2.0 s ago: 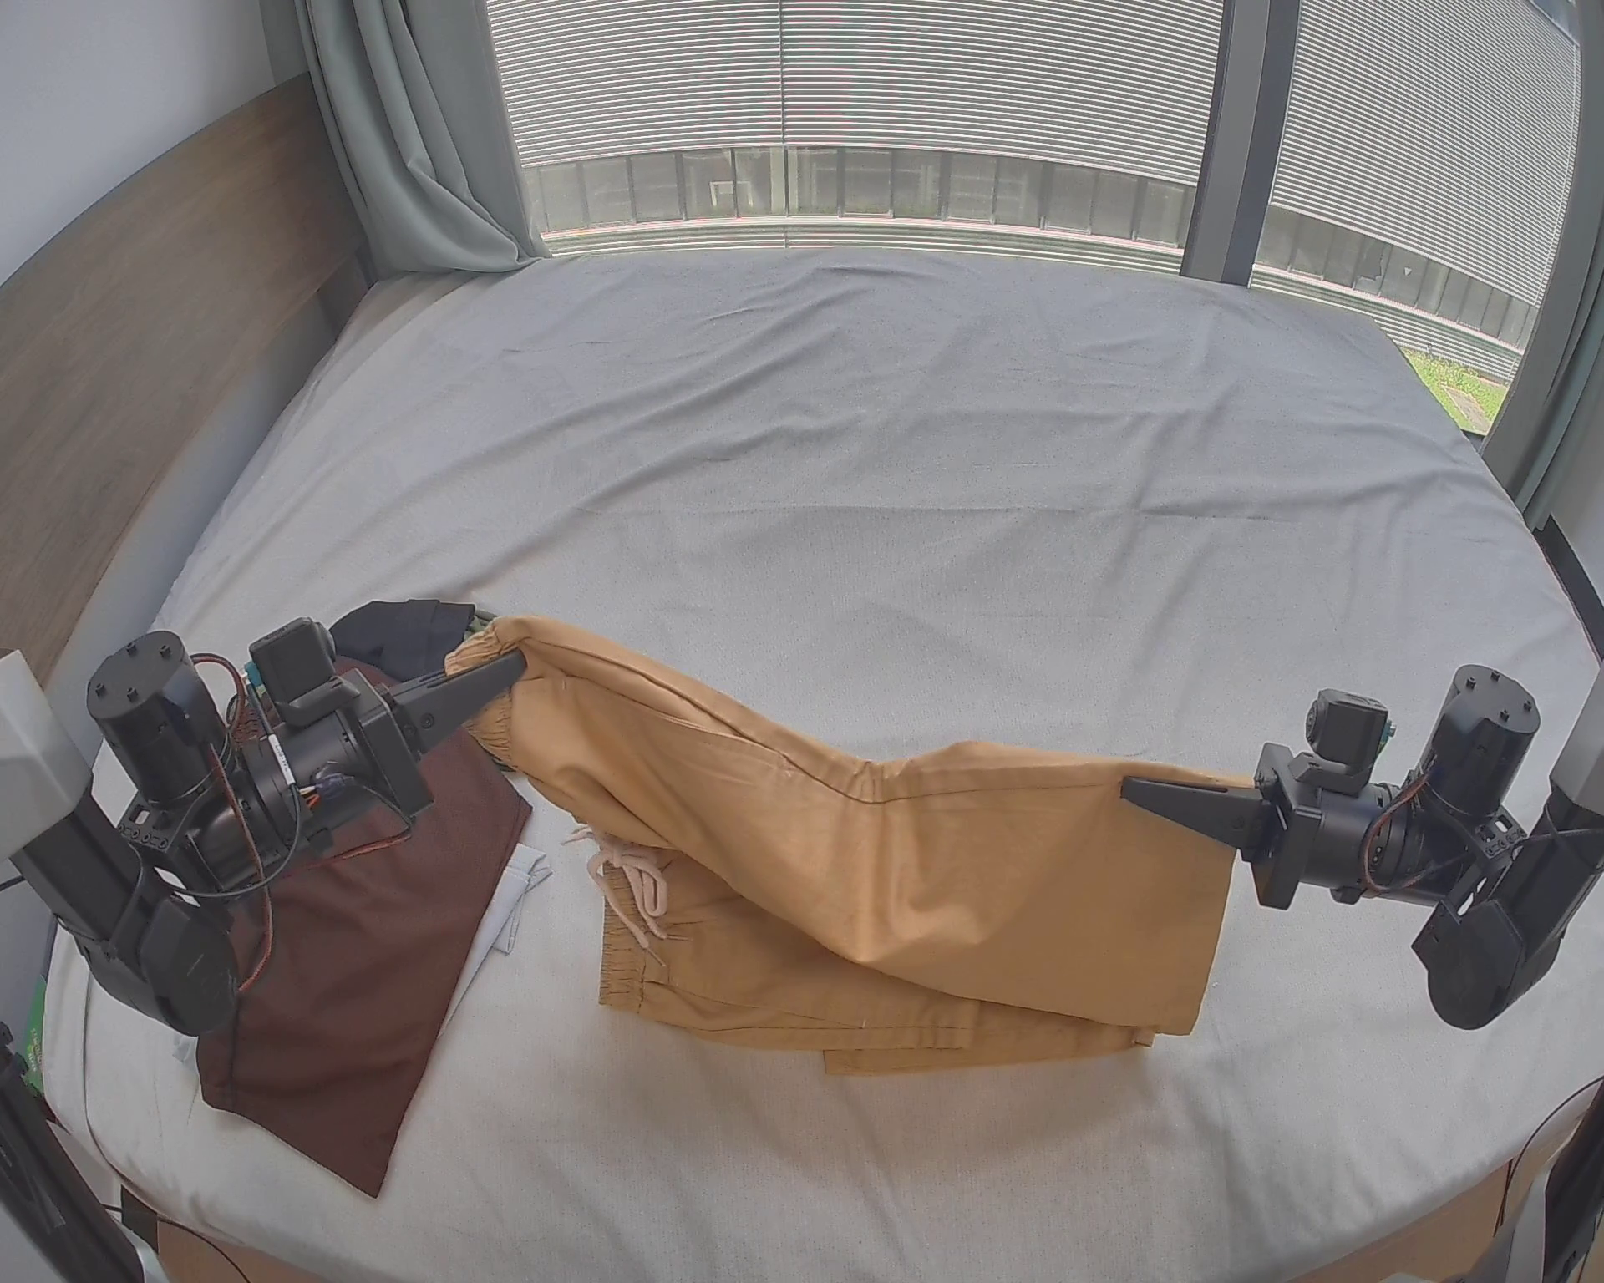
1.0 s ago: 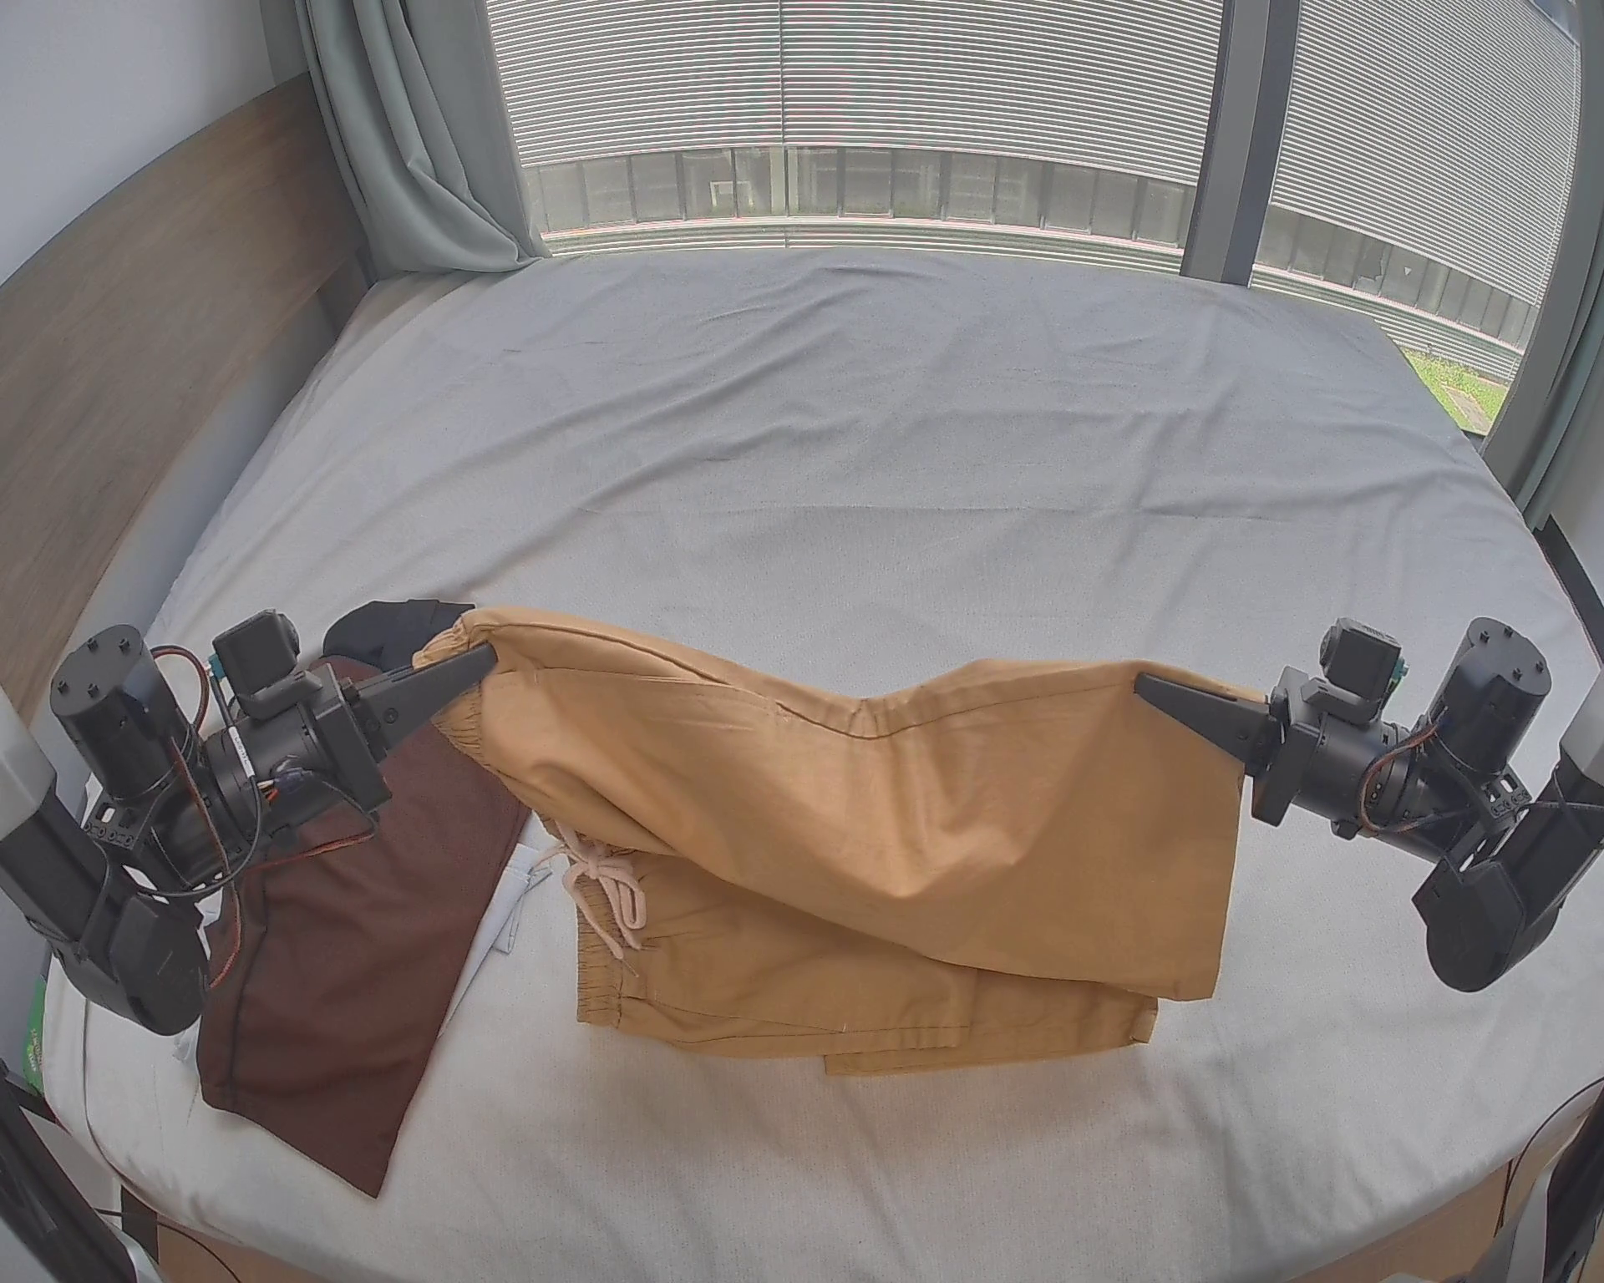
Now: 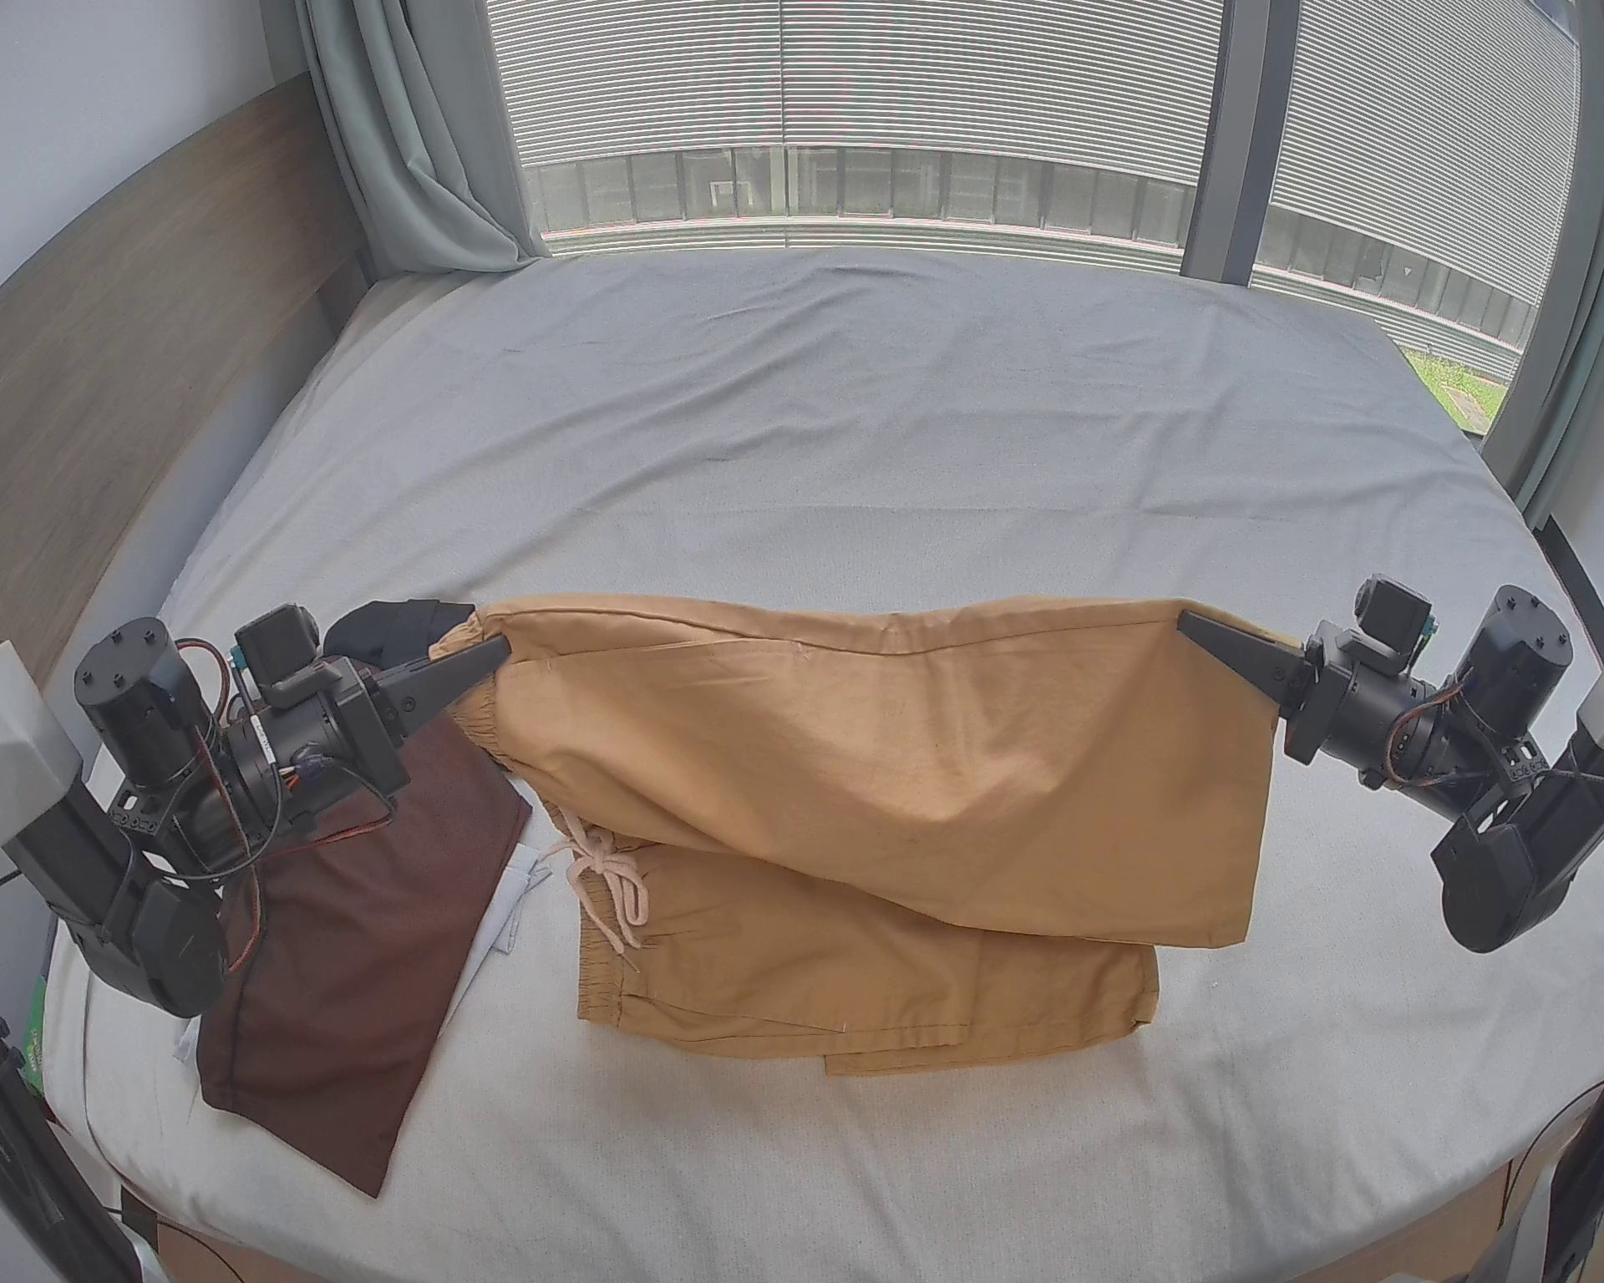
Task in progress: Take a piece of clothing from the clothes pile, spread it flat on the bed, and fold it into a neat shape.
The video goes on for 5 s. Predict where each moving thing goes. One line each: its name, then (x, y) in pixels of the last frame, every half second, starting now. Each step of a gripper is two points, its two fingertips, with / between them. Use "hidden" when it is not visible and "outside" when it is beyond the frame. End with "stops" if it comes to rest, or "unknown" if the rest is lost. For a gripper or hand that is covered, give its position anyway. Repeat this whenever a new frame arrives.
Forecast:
tan drawstring shorts: (872, 807) (877, 793) (880, 783) (879, 782) (878, 782) (869, 764) (856, 754) (849, 763) (843, 767) (838, 771) (841, 787)
robot's left gripper: (500, 647)/(503, 648) (501, 645)/(504, 646) (499, 634)/(502, 635) (492, 627)/(495, 628) (489, 627)/(492, 628) (485, 603)/(488, 603) (509, 590)/(512, 590) (528, 592)/(531, 591) (538, 583)/(542, 581) (549, 588)/(552, 587) (558, 608)/(562, 605)
robot's right gripper: (1184, 616)/(1185, 614) (1207, 593)/(1208, 591) (1227, 578)/(1228, 577) (1240, 570)/(1242, 569) (1239, 569)/(1240, 568) (1226, 514)/(1227, 514) (1189, 497)/(1190, 497) (1162, 515)/(1164, 515) (1125, 518)/(1126, 519) (1102, 523)/(1104, 523) (1078, 516)/(1081, 516)

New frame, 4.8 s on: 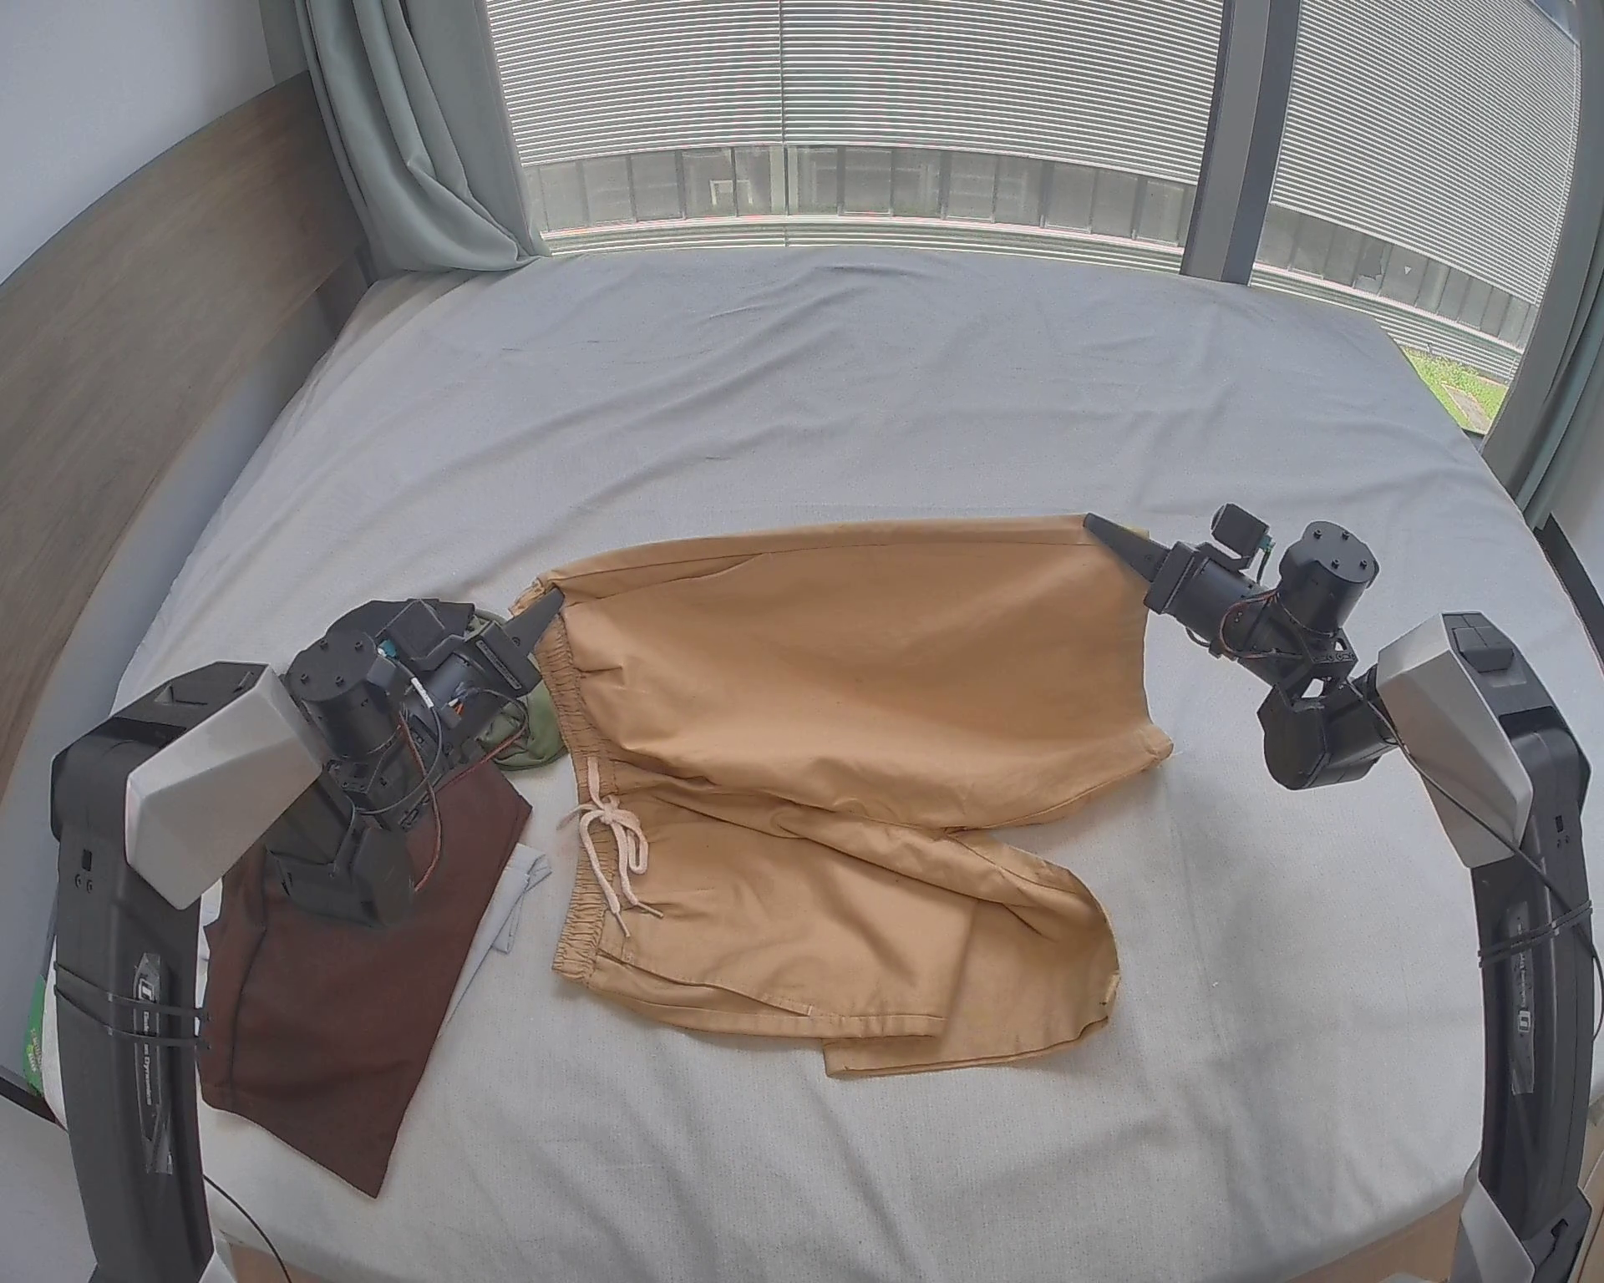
tan drawstring shorts: (835, 772) (850, 809) stops
robot's left gripper: (555, 602)/(558, 600) (540, 626)/(587, 594) (526, 665)/(575, 627) (460, 641)/(499, 609) (437, 625)/(477, 619) (453, 686)/(502, 718) (467, 733)/(518, 780) (483, 774)/(541, 833) (488, 783)/(545, 841) (491, 789)/(548, 846) (499, 793)/(556, 851)
robot's right gripper: (1090, 518)/(1092, 519) (1059, 505)/(1094, 514) (1041, 580)/(1081, 591) (1057, 602)/(1095, 609) (1098, 624)/(1128, 625) (1105, 654)/(1137, 641) (1088, 739)/(1138, 697) (1088, 859)/(1155, 801) (1084, 930)/(1152, 871) (1073, 998)/(1141, 939) (1077, 982)/(1148, 928)

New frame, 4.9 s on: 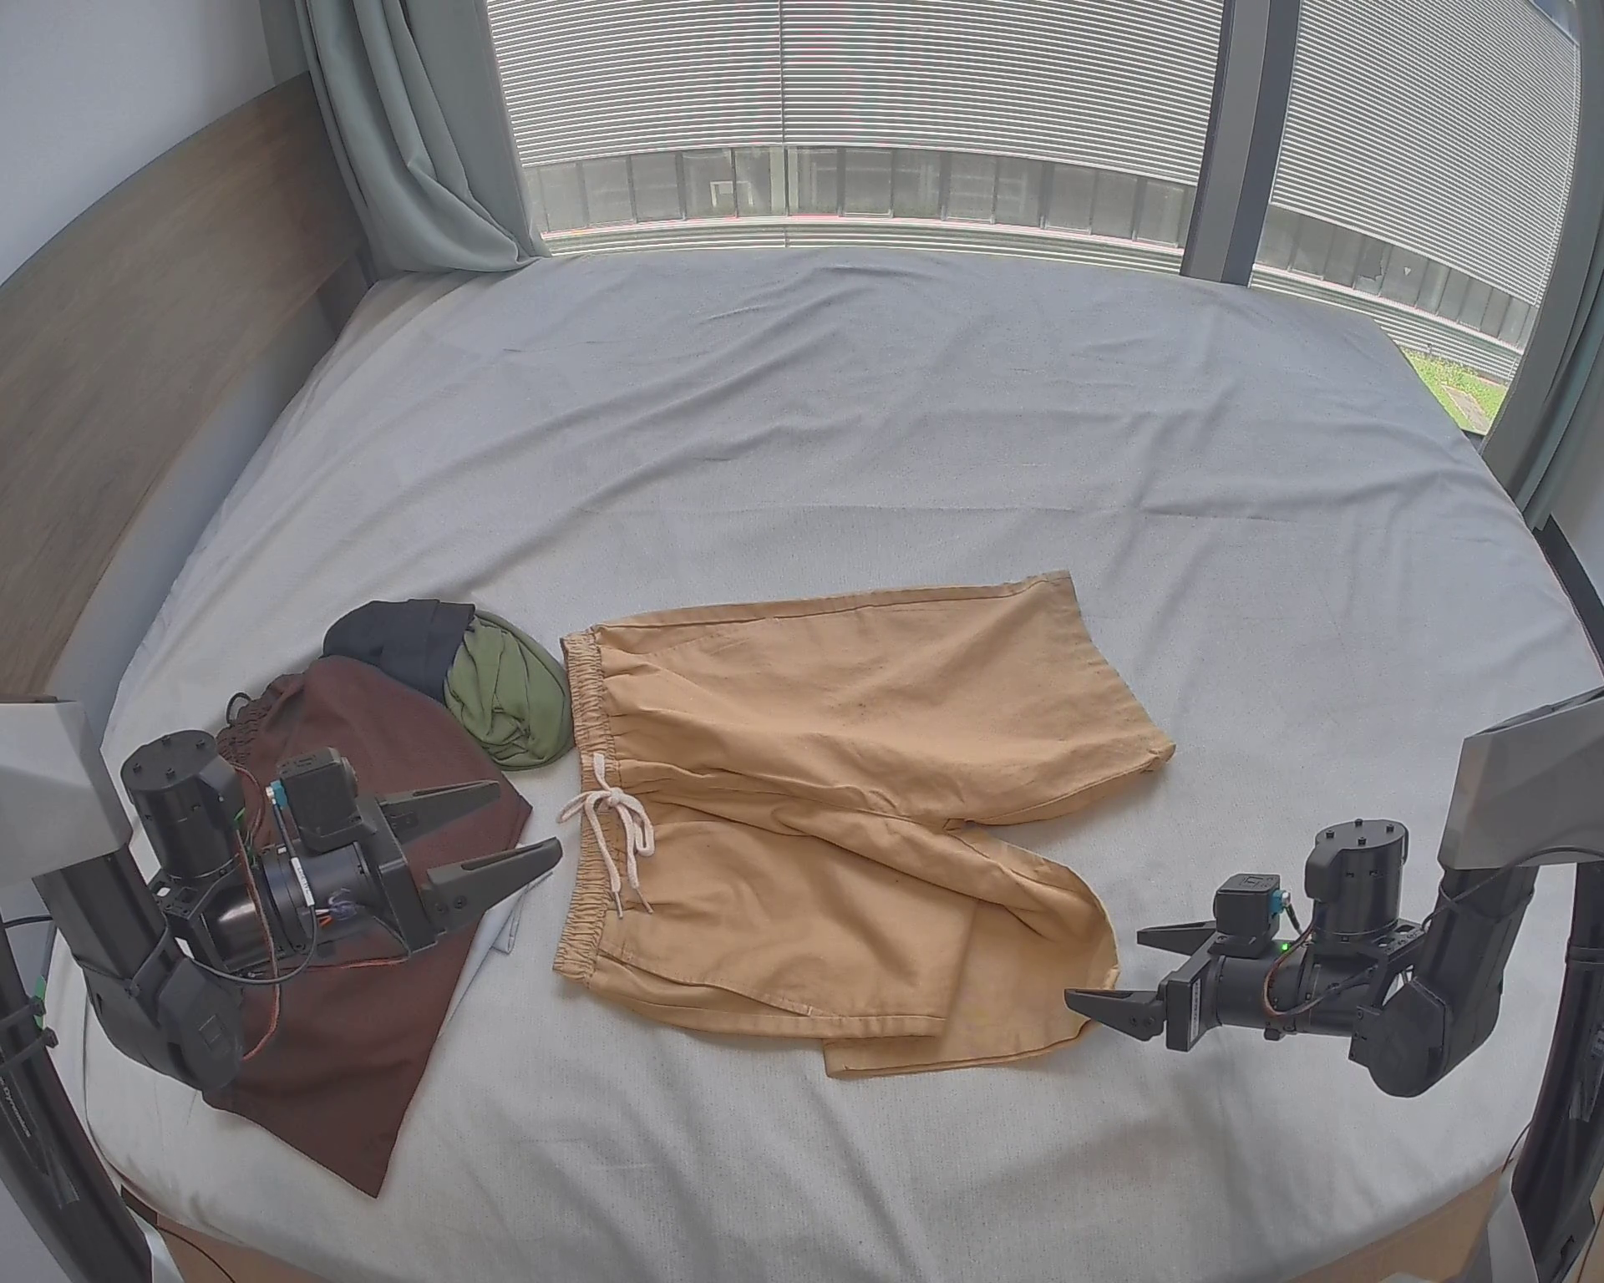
robot's left gripper: (497, 792)/(555, 850) (503, 795)/(560, 855) (506, 797)/(563, 857) (511, 801)/(568, 861) (512, 805)/(569, 864) (514, 808)/(571, 867) (518, 812)/(574, 871) (518, 811)/(575, 871) (516, 811)/(573, 871) (519, 824)/(577, 888) (522, 831)/(580, 901)
robot's right gripper: (1069, 988)/(1140, 932) (1088, 978)/(1159, 927) (1134, 957)/(1138, 955) (1166, 852)/(1170, 849) (1168, 784)/(1172, 782) (1160, 740)/(1165, 738) (1152, 736)/(1156, 734) (1121, 805)/(1199, 767) (1117, 920)/(1191, 873) (1106, 984)/(1176, 934) (1085, 1010)/(1150, 967)

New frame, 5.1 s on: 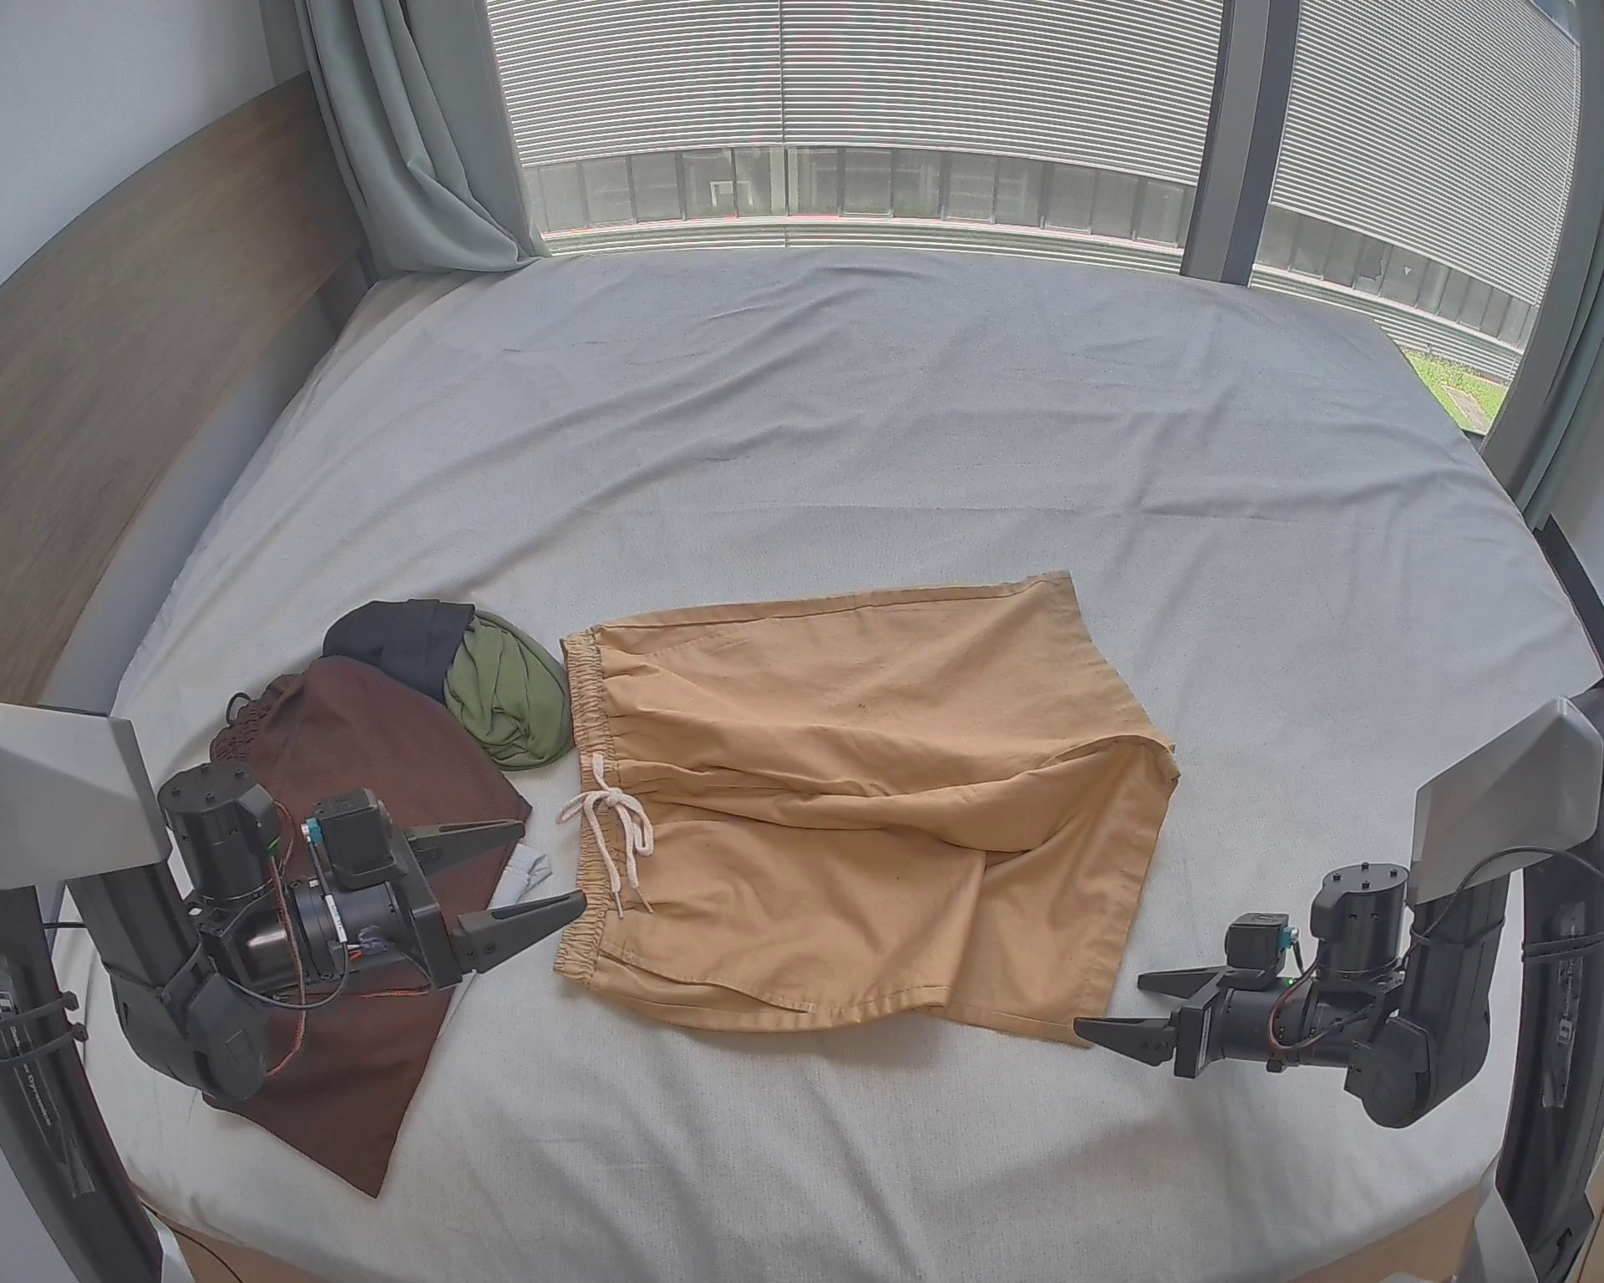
robot's left gripper: (523, 831)/(580, 901) (523, 832)/(581, 902) (523, 833)/(581, 902) (524, 835)/(582, 904) (525, 859)/(582, 923) (530, 905)/(585, 955) (548, 956)/(603, 996) (557, 958)/(620, 973) (580, 959)/(629, 966) (601, 971)/(606, 971) (589, 994)/(594, 996)
robot's right gripper: (1079, 1019)/(1142, 977) (1049, 1041)/(1111, 1006) (1027, 1043)/(1087, 1015) (1060, 1025)/(1064, 1024) (1063, 1016)/(1067, 1015) (1063, 1015)/(1067, 1013) (1063, 1015)/(1066, 1013) (1063, 1012)/(1067, 1010) (1065, 1010)/(1068, 1008) (1090, 1016)/(1094, 1014) (1136, 1033)/(1139, 1030)

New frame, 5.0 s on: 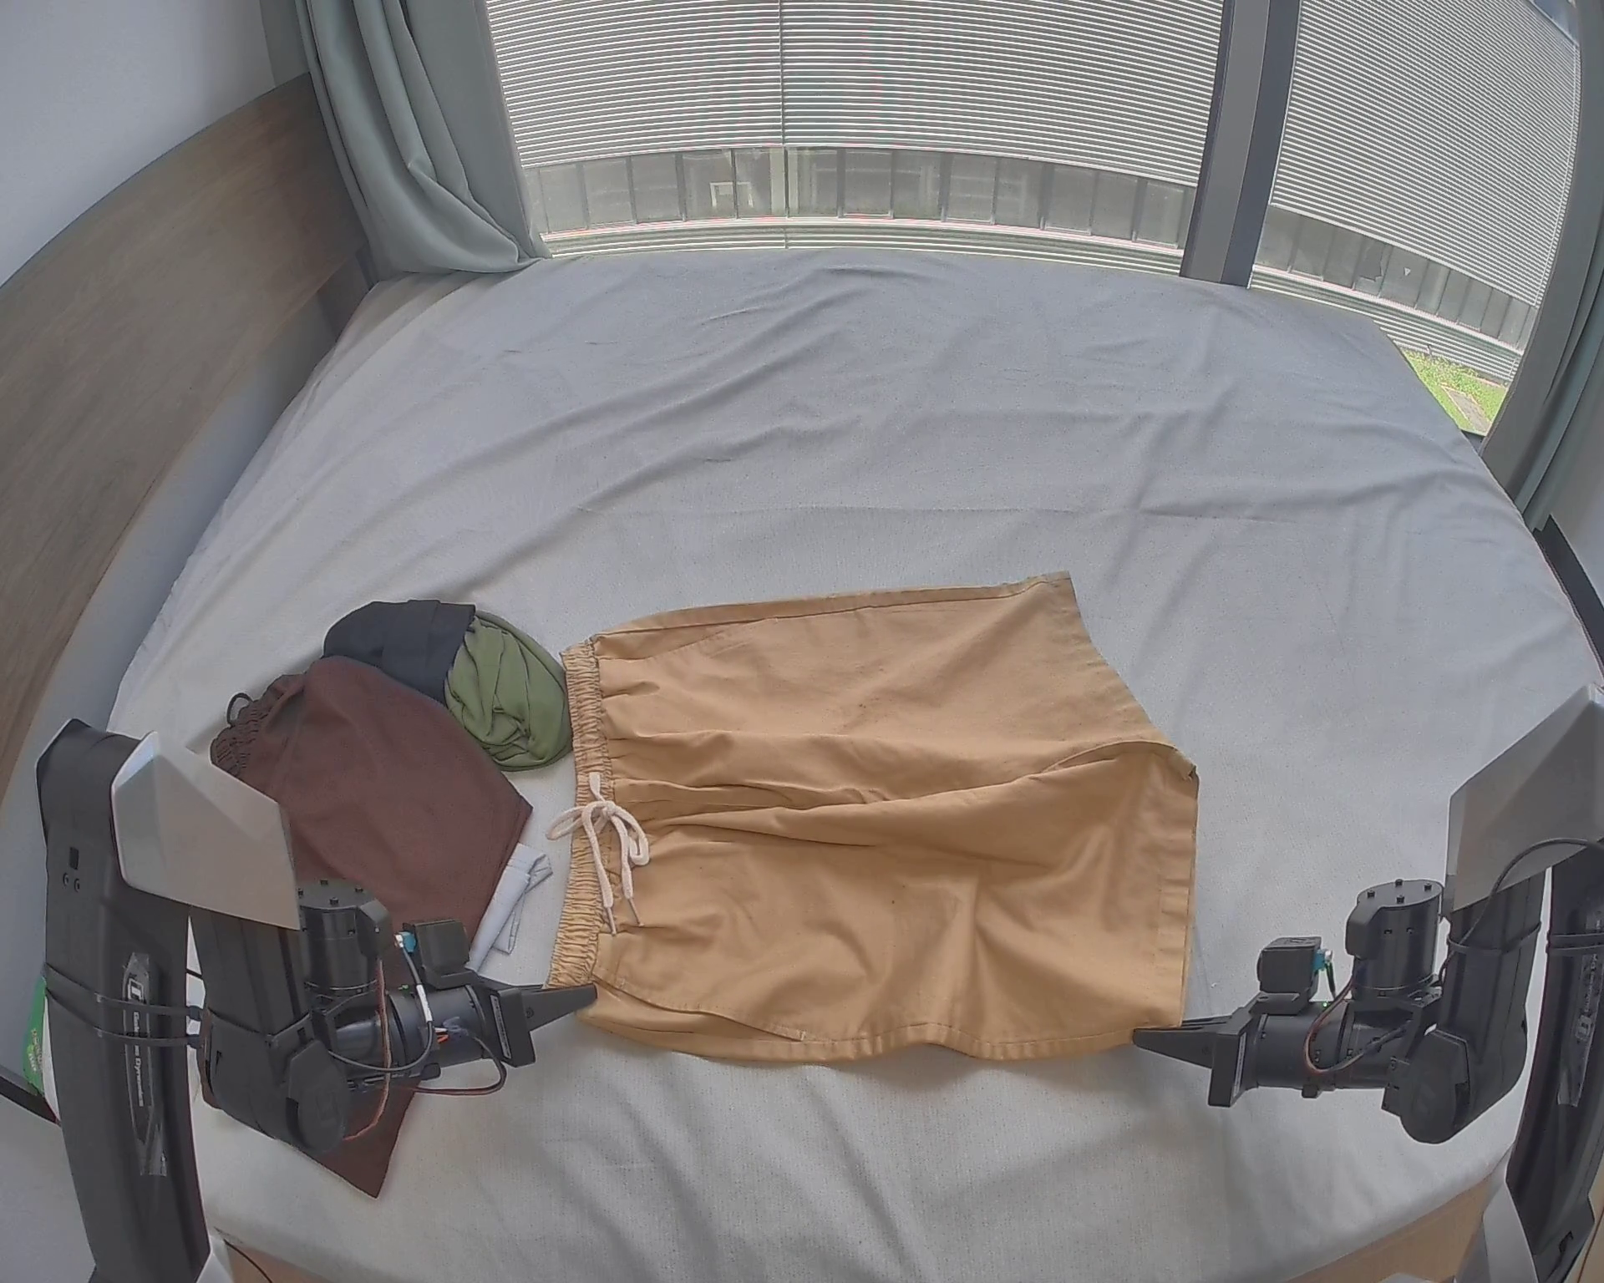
tan drawstring shorts: (880, 829) (880, 852) (880, 859) (879, 863) (878, 867) (877, 869) (877, 869) (877, 869) (877, 869) (877, 875) (876, 885)
robot's left gripper: (589, 994)/(594, 996) (570, 1043)/(576, 1045) (561, 1048)/(567, 1050) (564, 1053)/(570, 1056) (560, 1062)/(580, 1073) (543, 1052)/(610, 1089) (545, 1041)/(609, 1074) (573, 1060)/(578, 1062) (573, 1060)/(578, 1062) (573, 1065)/(578, 1068) (555, 1095)/(559, 1098)
robot's right gripper: (1136, 1033)/(1139, 1030) (1155, 1069)/(1158, 1067) (1176, 1075)/(1179, 1072) (1187, 1091)/(1190, 1088) (1169, 1101)/(1206, 1071) (1156, 1109)/(1214, 1062) (1156, 1109)/(1213, 1062) (1150, 1113)/(1206, 1065) (1168, 1101)/(1189, 1083) (1180, 1095)/(1183, 1093) (1187, 1122)/(1191, 1119)

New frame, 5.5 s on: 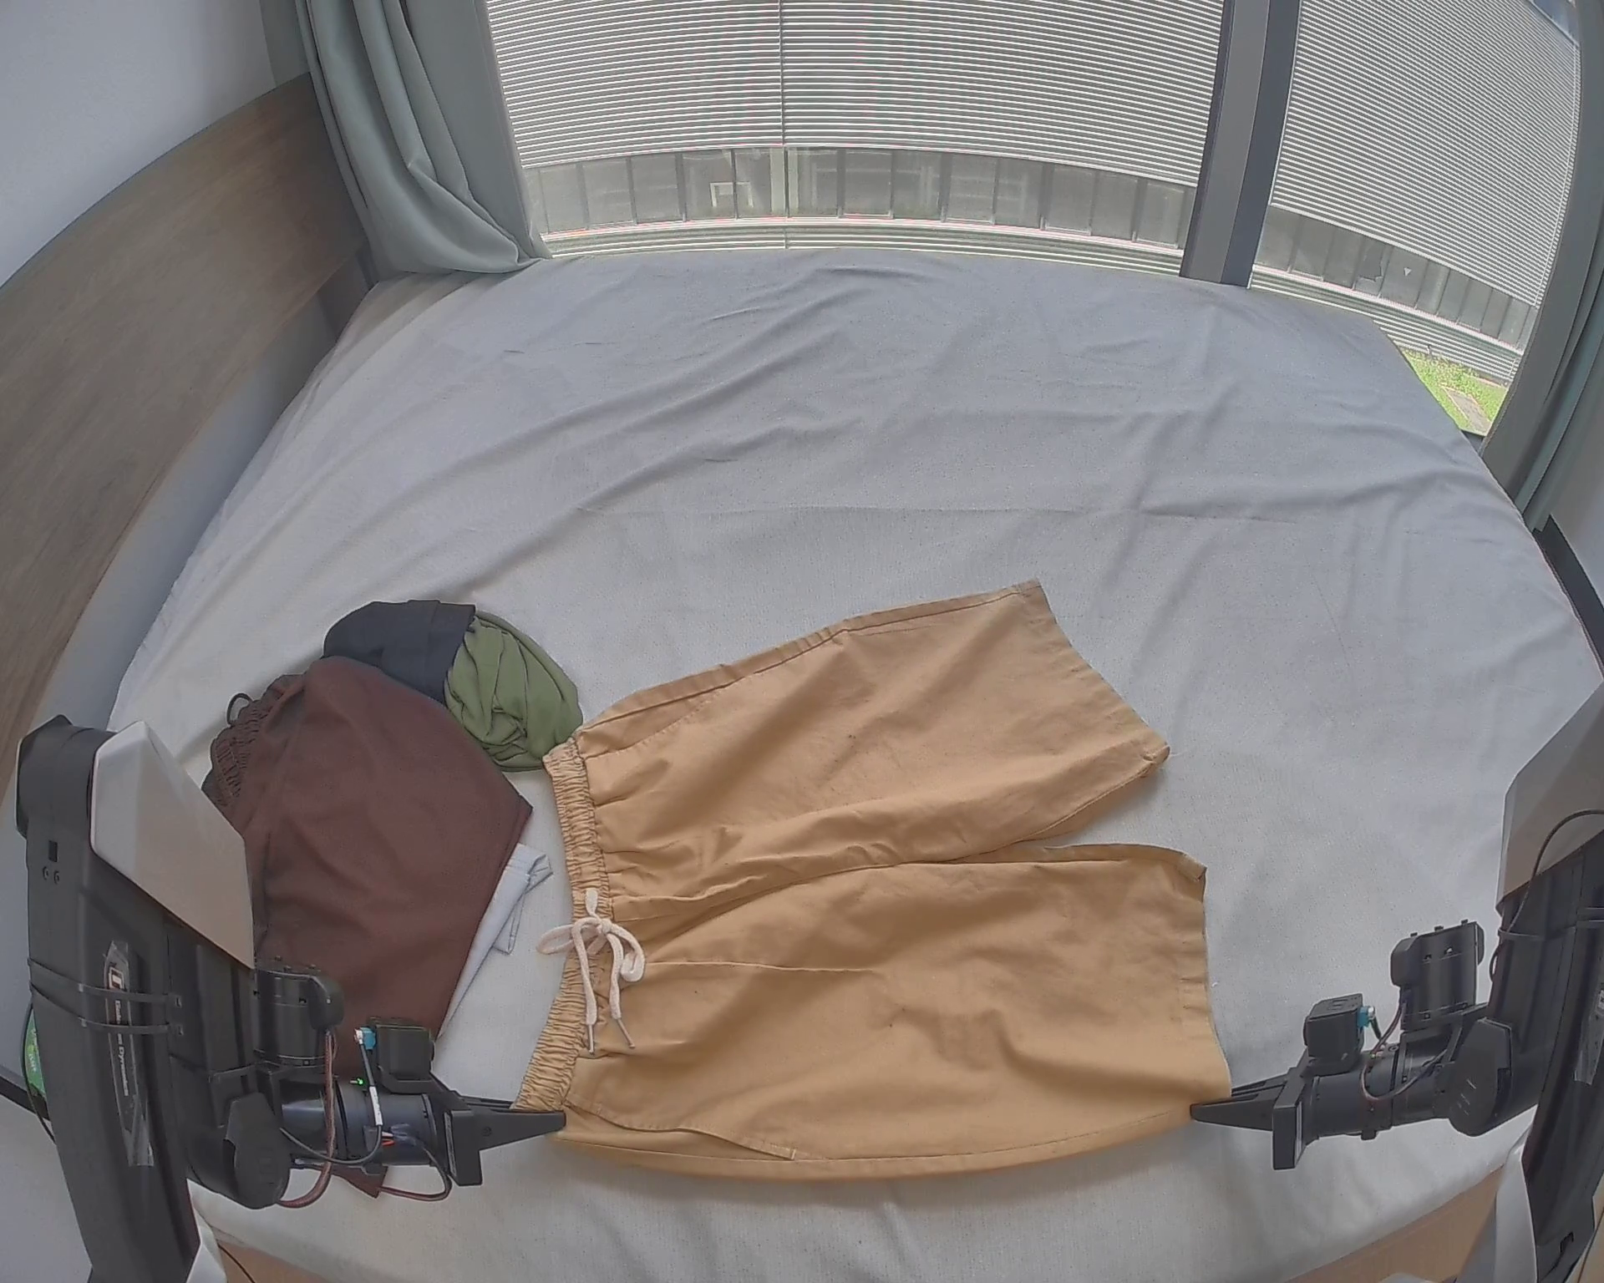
tan drawstring shorts: (875, 900) (875, 890) (875, 877) (877, 857) (879, 832) (882, 809) (887, 790) (889, 776) (886, 768) (882, 757) (882, 750)
robot's left gripper: (555, 1119)/(560, 1122) (567, 1092)/(572, 1095) (582, 1040)/(586, 1042) (584, 974)/(588, 975) (587, 907)/(591, 908) (581, 887)/(585, 887) (579, 865)/(584, 865) (574, 832)/(579, 832) (565, 798)/(570, 796) (556, 769)/(560, 767) (556, 755)/(561, 752)
robot's right gripper: (1195, 1108)/(1198, 1104) (1201, 1052)/(1204, 1048) (1195, 1012)/(1198, 1009) (1206, 963)/(1209, 960) (1203, 916)/(1206, 914) (1201, 856)/(1204, 854) (1192, 772)/(1195, 770) (1187, 711)/(1190, 710) (1173, 647)/(1176, 646) (1159, 598)/(1161, 598) (1143, 557)/(1146, 558)

